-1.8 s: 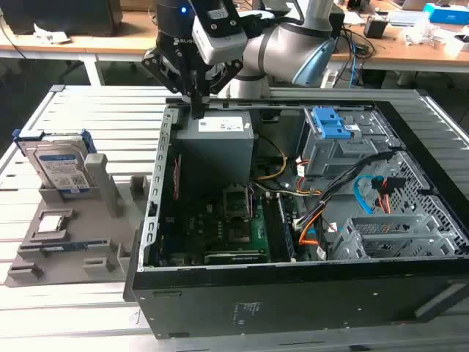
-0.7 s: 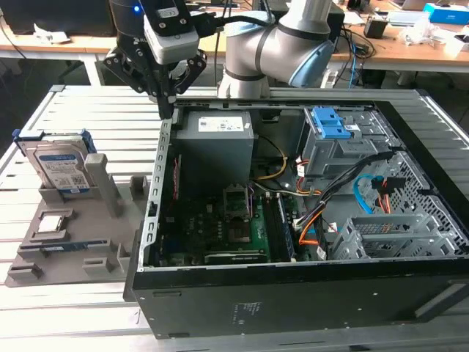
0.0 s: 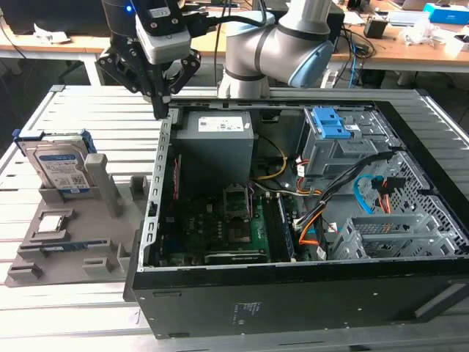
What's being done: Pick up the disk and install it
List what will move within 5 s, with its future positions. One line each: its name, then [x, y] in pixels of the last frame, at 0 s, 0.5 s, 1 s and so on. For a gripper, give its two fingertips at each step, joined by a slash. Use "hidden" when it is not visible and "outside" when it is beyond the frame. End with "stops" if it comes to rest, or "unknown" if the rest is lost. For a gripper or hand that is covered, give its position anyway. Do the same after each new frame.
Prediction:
black robot gripper: [158, 119]/[164, 118] [152, 119]/[158, 118] [145, 119]/[151, 118] [137, 119]/[143, 118] [129, 119]/[135, 118] [119, 119]/[125, 118] [109, 119]/[115, 118] [99, 119]/[105, 118] [90, 119]/[96, 118] [80, 119]/[86, 117] [69, 119]/[75, 117]

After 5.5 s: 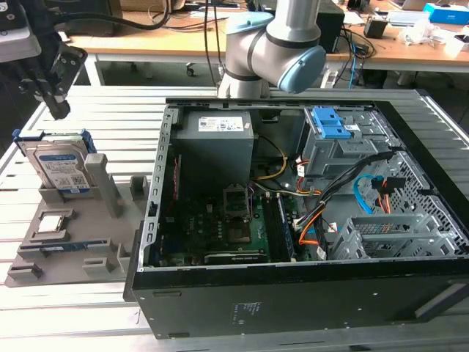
black robot gripper: [57, 119]/[64, 117] [37, 119]/[44, 117] [13, 120]/[20, 117] [4, 120]/[9, 117] [1, 120]/[5, 117] [1, 120]/[5, 117] [1, 120]/[5, 117] [0, 120]/[4, 117] [0, 120]/[3, 117] [0, 120]/[2, 117] outside

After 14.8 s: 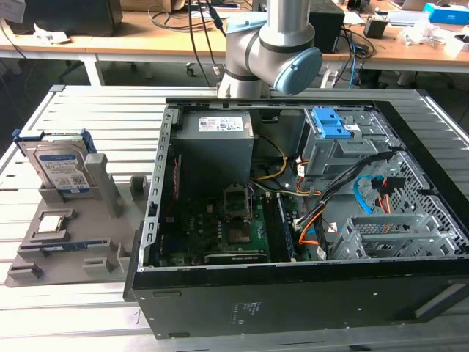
black robot gripper: outside outside outside outside outside [1, 131]/[16, 109] [6, 133]/[20, 112] [13, 138]/[27, 117] [20, 143]/[33, 121] [27, 148]/[40, 126] [33, 153]/[46, 131]

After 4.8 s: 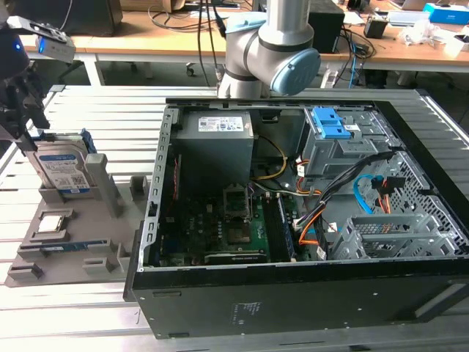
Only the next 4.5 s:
black robot gripper: [31, 150]/[44, 128] [37, 156]/[49, 134] [43, 161]/[54, 140] [46, 163]/[56, 142] [48, 164]/[58, 144] [49, 165]/[58, 146] [50, 165]/[57, 148] [50, 164]/[57, 149] stops

